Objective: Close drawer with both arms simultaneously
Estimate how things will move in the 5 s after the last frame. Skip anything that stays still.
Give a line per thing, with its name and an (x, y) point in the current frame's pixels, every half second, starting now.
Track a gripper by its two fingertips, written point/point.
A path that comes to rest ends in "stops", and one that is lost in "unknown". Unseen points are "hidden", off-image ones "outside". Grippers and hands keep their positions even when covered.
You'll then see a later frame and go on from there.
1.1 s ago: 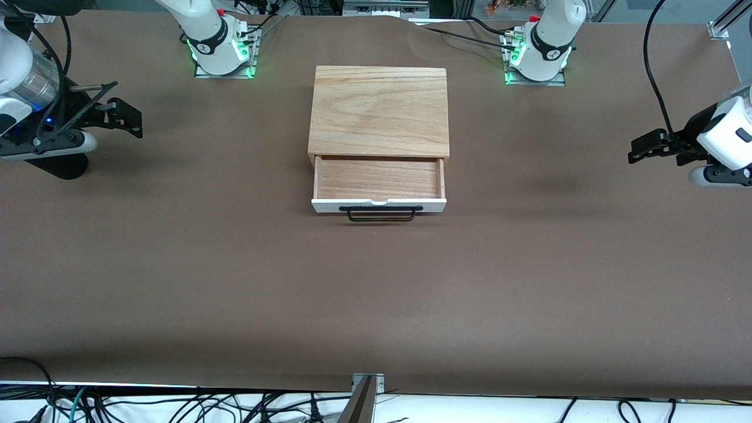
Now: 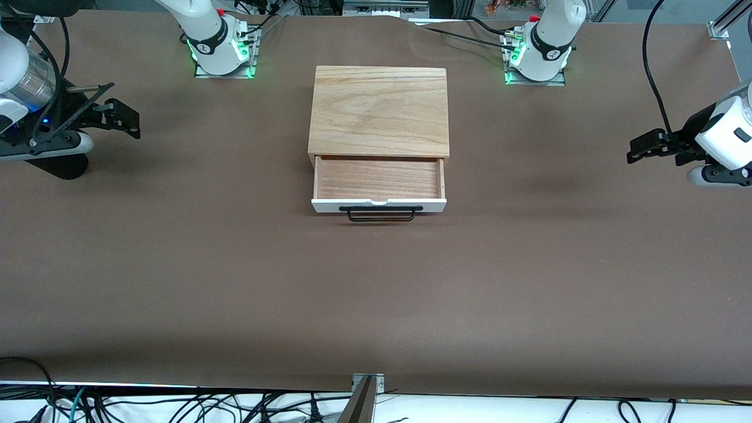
robot's left gripper: (628, 159)/(673, 161) (628, 159)/(672, 161) (626, 159)/(671, 161) (626, 159)/(671, 161) (626, 159)/(670, 161) (602, 164)/(642, 168) (521, 197)/(553, 202) (478, 221)/(507, 222) (445, 234)/(474, 233) (408, 223)/(436, 222) (402, 220)/(430, 219)
robot's right gripper: (90, 140)/(137, 135) (92, 141)/(139, 135) (97, 141)/(143, 135) (98, 141)/(144, 135) (98, 140)/(144, 134) (135, 154)/(175, 146) (230, 195)/(262, 185) (288, 216)/(319, 211) (316, 223)/(343, 220) (320, 221)/(346, 218) (323, 211)/(349, 208)

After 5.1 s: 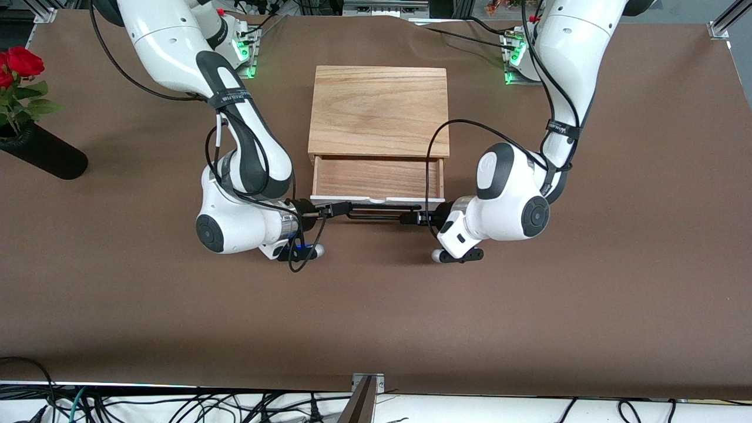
wooden drawer with white front: (378, 179) (377, 167) (378, 160) (378, 152) (378, 146) stops
robot's left gripper: (400, 218)/(428, 218) (396, 199)/(424, 201) (395, 186)/(423, 188) (396, 166)/(424, 170) (397, 164)/(425, 168) (393, 165)/(422, 171) (441, 211)/(471, 214) (528, 232)/(565, 231) (597, 213)/(639, 217) (636, 164)/(682, 163) (651, 139)/(695, 143)
robot's right gripper: (323, 210)/(349, 206) (322, 197)/(348, 192) (323, 185)/(350, 179) (327, 173)/(354, 166) (331, 167)/(357, 160) (313, 191)/(342, 182) (235, 228)/(269, 219) (168, 189)/(209, 182) (104, 129)/(151, 124) (96, 139)/(143, 136) (99, 138)/(146, 137)

